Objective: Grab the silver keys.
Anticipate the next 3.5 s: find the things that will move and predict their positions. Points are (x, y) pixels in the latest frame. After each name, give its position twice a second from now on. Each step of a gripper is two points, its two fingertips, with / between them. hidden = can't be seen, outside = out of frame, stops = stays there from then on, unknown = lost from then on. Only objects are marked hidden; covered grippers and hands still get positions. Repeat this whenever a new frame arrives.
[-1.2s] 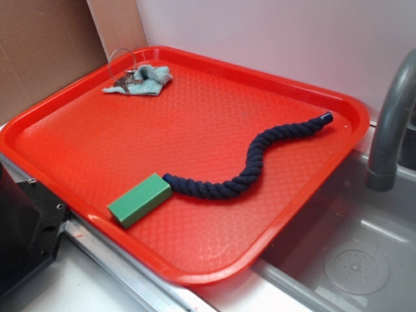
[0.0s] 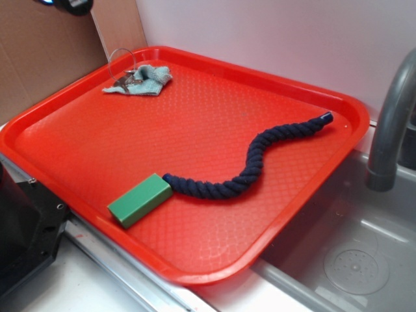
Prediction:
silver keys on a wire ring: (126, 77) (126, 77) (126, 77) (126, 77) (125, 77) (120, 65) (114, 52) (109, 39)
light blue cloth: (143, 81) (143, 81) (143, 81) (143, 81) (143, 81) (141, 87) (138, 93) (136, 98)
robot's right gripper: (58, 6)/(84, 14) (74, 23)/(104, 27) (92, 51)/(124, 57) (101, 63)/(132, 68) (117, 75)/(143, 79) (124, 79)/(137, 80) (124, 59)/(133, 62) (112, 15)/(123, 16)

